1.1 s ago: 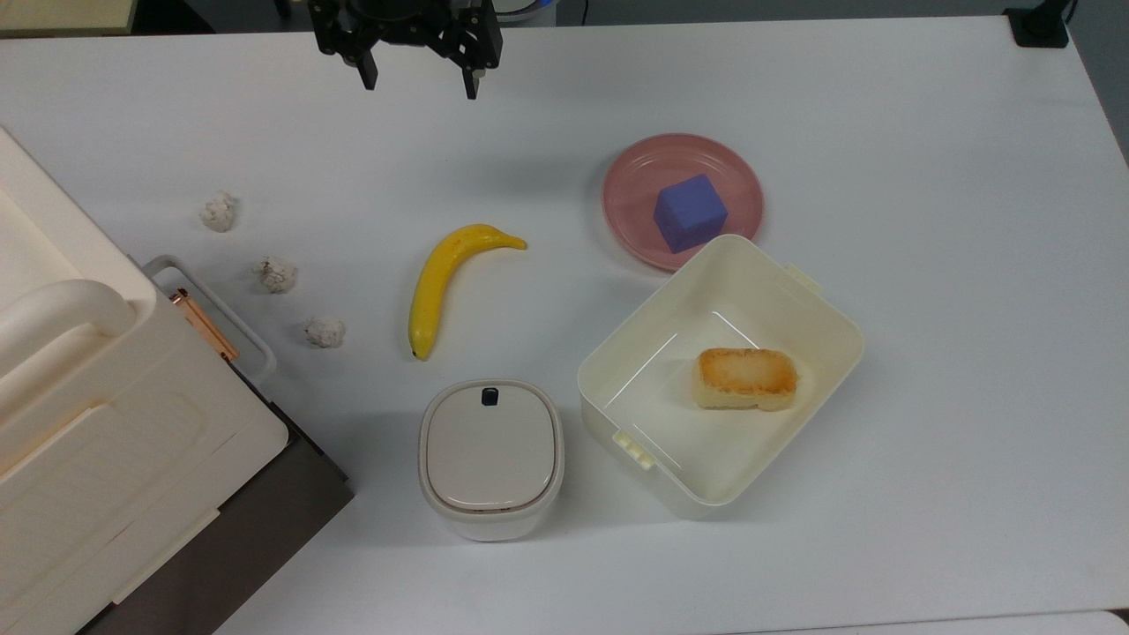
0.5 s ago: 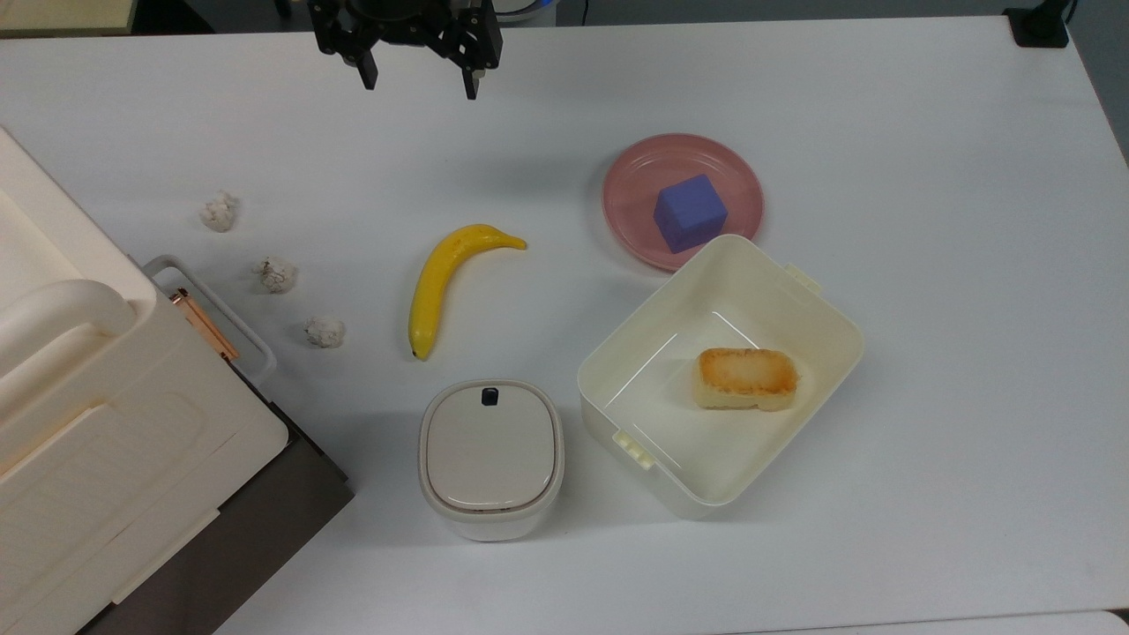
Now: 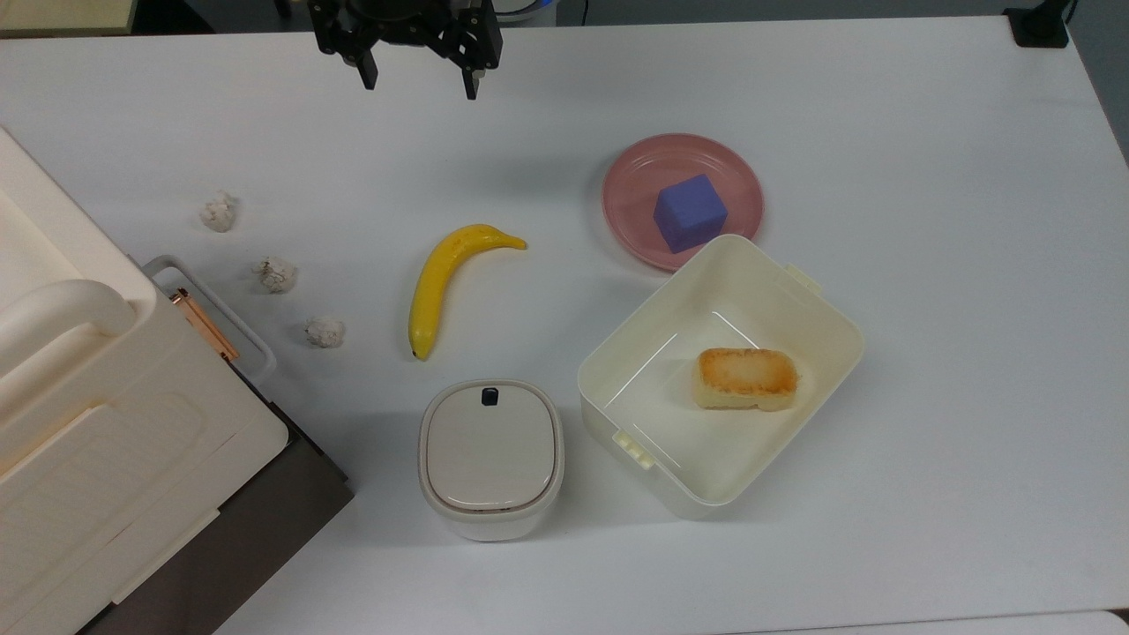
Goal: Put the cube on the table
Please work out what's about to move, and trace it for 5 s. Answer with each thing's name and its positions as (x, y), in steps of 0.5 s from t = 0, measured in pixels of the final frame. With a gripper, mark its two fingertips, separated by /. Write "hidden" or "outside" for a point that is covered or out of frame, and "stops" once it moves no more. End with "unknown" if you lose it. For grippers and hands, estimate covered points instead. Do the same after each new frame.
blue cube: (690, 213) (690, 213) (690, 213) (690, 213) (690, 213) (690, 213) (690, 213) (690, 213) (670, 218) (643, 225) (623, 231)
pink plate: (683, 203) (683, 203) (683, 203) (683, 203) (683, 203) (683, 203) (683, 203) (683, 203) (675, 206) (662, 210) (649, 213)
black robot gripper: (370, 88)/(471, 97) (371, 88)/(472, 97) (385, 91)/(487, 99) (435, 99)/(535, 102) (554, 131)/(646, 119) (639, 173)/(723, 147) (665, 214)/(745, 178) (657, 238)/(734, 198) (632, 249)/(710, 211) (605, 249)/(684, 215) (583, 237)/(660, 208)

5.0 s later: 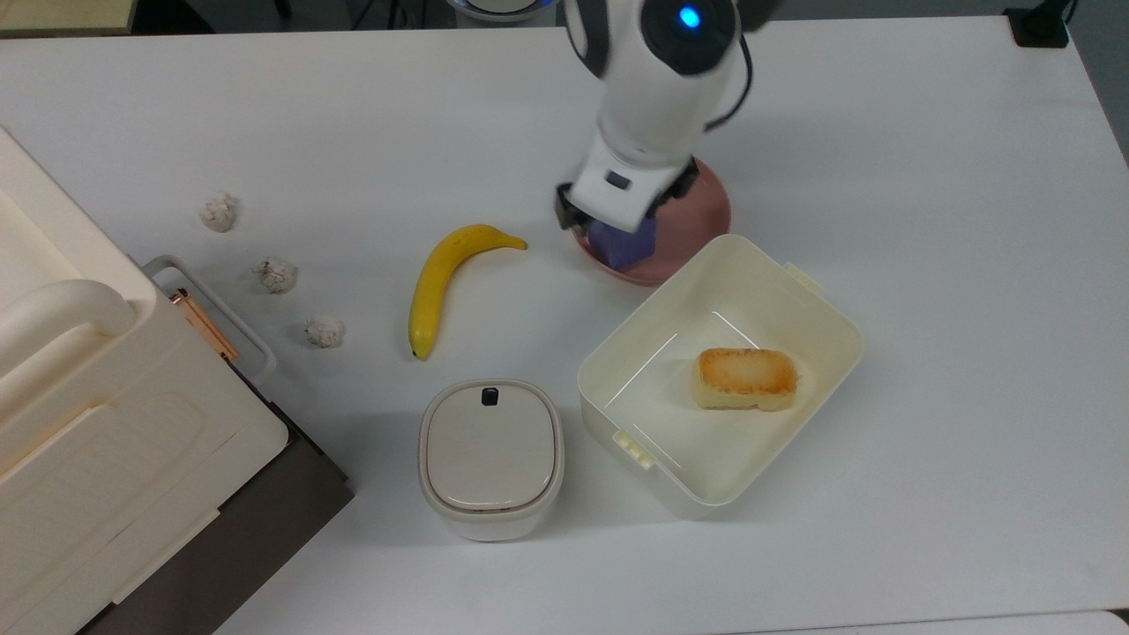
blue cube: (623, 231) (623, 231) (623, 231) (626, 233) (623, 236) (595, 256) (496, 327) (459, 362) stops
black robot gripper: (582, 236)/(660, 208) (510, 230)/(589, 208) (566, 229)/(647, 203) (600, 243)/(683, 216) (594, 246)/(678, 222) (558, 251)/(643, 230) (449, 266)/(537, 249) (413, 234)/(509, 229) (367, 202)/(467, 213) (364, 179)/(464, 192) (355, 141)/(459, 155)

